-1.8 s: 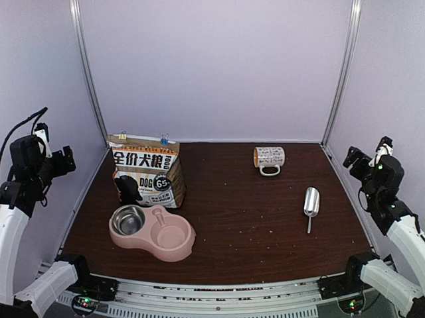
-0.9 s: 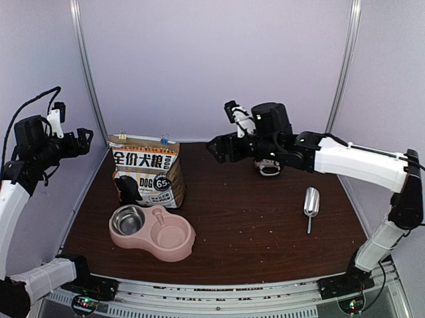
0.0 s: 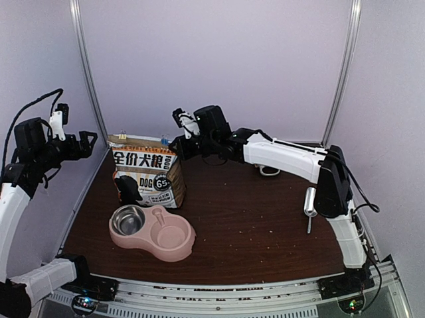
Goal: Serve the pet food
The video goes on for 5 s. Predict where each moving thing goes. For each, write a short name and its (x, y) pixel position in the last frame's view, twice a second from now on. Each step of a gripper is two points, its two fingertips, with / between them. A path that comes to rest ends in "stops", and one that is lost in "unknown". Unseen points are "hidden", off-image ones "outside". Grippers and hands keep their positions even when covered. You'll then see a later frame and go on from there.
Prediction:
dog food bag: (147, 172) (158, 174) (199, 187) (221, 199) (230, 205) stops
yellow binder clip: (122, 136) (135, 134) (177, 144) (200, 155) (209, 160) (209, 160) (209, 160) (209, 161) (209, 161) (218, 148) (247, 145)
blue binder clip: (164, 140) (176, 145) (224, 157) (250, 171) (262, 177) stops
robot's left gripper: (74, 137)/(96, 135) (77, 136)/(98, 135) (94, 135)/(112, 137) (148, 146)/(159, 157) (148, 126)/(160, 138) (147, 132)/(159, 142) stops
robot's right gripper: (171, 147)/(175, 146) (183, 151)/(183, 151) (230, 167)/(230, 166) (266, 188)/(267, 187) (258, 149)/(273, 141) (210, 150)/(228, 144) (202, 157)/(217, 153) (203, 158)/(210, 156) (204, 157)/(209, 156) (209, 152)/(212, 151) (250, 129)/(253, 129)

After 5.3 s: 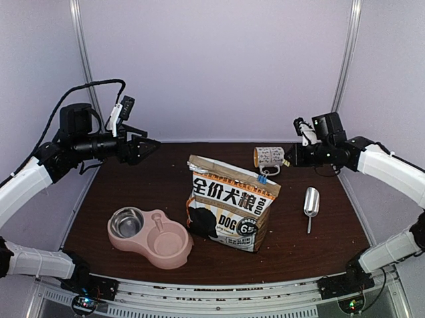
yellow binder clip: (287, 162) hidden hidden (282, 193) stops
blue binder clip: (262, 178) (262, 178) (262, 178) (262, 178) (262, 178) (262, 178) (262, 179) (262, 179) (263, 178) (268, 177) (280, 178)
robot's left gripper: (147, 135)/(160, 145) (148, 136)/(161, 145) (147, 135)/(160, 145) (146, 134)/(159, 144) (140, 131)/(155, 141) stops
robot's right gripper: (285, 157)/(288, 157) (281, 180)/(284, 181) (278, 183)/(285, 185) (278, 183)/(292, 186) (281, 162)/(297, 165) (259, 166)/(274, 164) (255, 176)/(265, 174) (257, 174)/(264, 173) (260, 171)/(263, 170) (270, 151)/(274, 150) (278, 176)/(282, 175)

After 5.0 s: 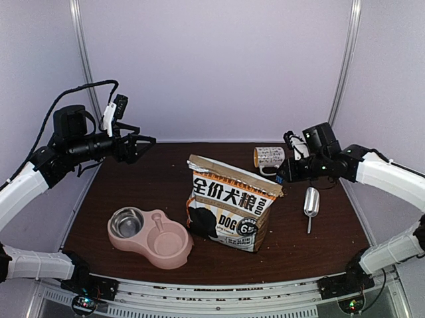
blue binder clip: (280, 178) hidden hidden (277, 199) stops
robot's left gripper: (140, 130)/(155, 141) (140, 130)/(155, 141) (140, 130)/(155, 141) (133, 130)/(150, 140) (131, 129)/(149, 139) (129, 127)/(147, 137) stops
robot's right gripper: (278, 172)/(283, 172) (277, 188)/(282, 188) (273, 190)/(284, 192) (280, 178)/(295, 180) (270, 155)/(288, 148) (236, 173)/(257, 152) (226, 190)/(246, 164) (234, 180)/(255, 155) (245, 161)/(266, 144) (235, 166)/(255, 144) (214, 178)/(230, 152)

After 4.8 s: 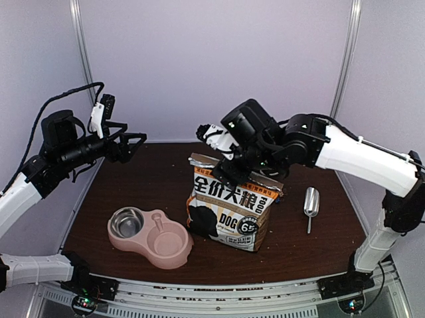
dog food bag: (232, 203) (232, 202) (234, 199) (242, 197) stops
pink double pet bowl with steel insert: (151, 237) (151, 237) (151, 237) (151, 237) (151, 237) (151, 237) (151, 237) (151, 237) (151, 236) (152, 233) (151, 221)
robot's left gripper: (127, 126)/(145, 136) (127, 126)/(145, 136) (129, 128)/(147, 138) (139, 132)/(155, 143) (147, 138)/(163, 150) (133, 146)/(152, 151) (98, 200)/(120, 189) (97, 236)/(114, 224) (107, 238)/(118, 232) (109, 218)/(117, 215) (116, 194)/(123, 194)
robot's right gripper: (216, 174)/(233, 148) (227, 166)/(235, 152) (232, 163)/(232, 163) (242, 158)/(242, 158) (242, 155)/(242, 155) (243, 128)/(250, 131) (241, 121)/(256, 125) (241, 128)/(258, 131) (241, 132)/(258, 134) (243, 136)/(261, 138) (247, 139)/(265, 141)

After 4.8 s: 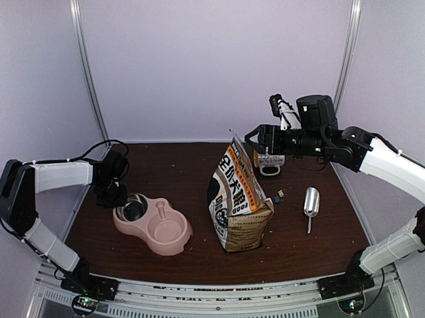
pink double pet bowl with steel insert: (153, 223) (149, 216) (147, 212) (147, 212) (147, 212) (148, 211) (149, 211) (157, 203) (164, 195) stops
robot's left gripper: (113, 204)/(121, 204) (120, 182)/(127, 182) (119, 176)/(130, 177) (119, 197)/(136, 195) (126, 225)/(142, 220) (129, 229)/(140, 227) (130, 221)/(137, 221) (142, 202)/(147, 205) (136, 191)/(152, 198) (124, 152)/(147, 158) (167, 126)/(182, 131)
robot's right gripper: (246, 138)/(264, 139) (249, 138)/(268, 139) (251, 139)/(269, 140) (255, 141)/(274, 142) (255, 144)/(274, 145) (255, 145)/(274, 146) (255, 145)/(274, 146) (258, 146)/(277, 147) (260, 151)/(279, 151) (249, 150)/(268, 147) (248, 148)/(262, 145)

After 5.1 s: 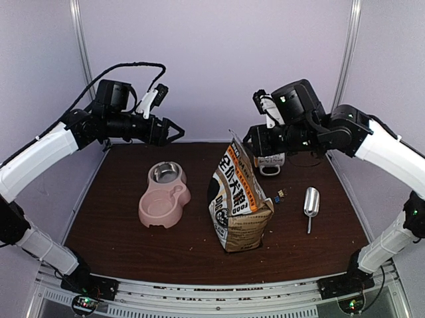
robot's left gripper: (168, 128)/(183, 133) (164, 129)/(179, 136) (164, 129)/(179, 136) (168, 130)/(183, 136) (189, 132)/(203, 133) (223, 144)/(236, 142) (235, 141)/(244, 139) (241, 145)/(245, 144) (244, 144)/(244, 144) (237, 145)/(237, 145) (235, 145)/(237, 145)
robot's right gripper: (245, 142)/(258, 140) (240, 141)/(248, 139) (243, 142)/(247, 141) (240, 146)/(244, 145) (243, 148)/(243, 148) (252, 144)/(252, 144) (249, 145)/(249, 145) (248, 146)/(248, 146) (251, 145)/(251, 145) (255, 145)/(255, 145) (250, 146)/(251, 146)

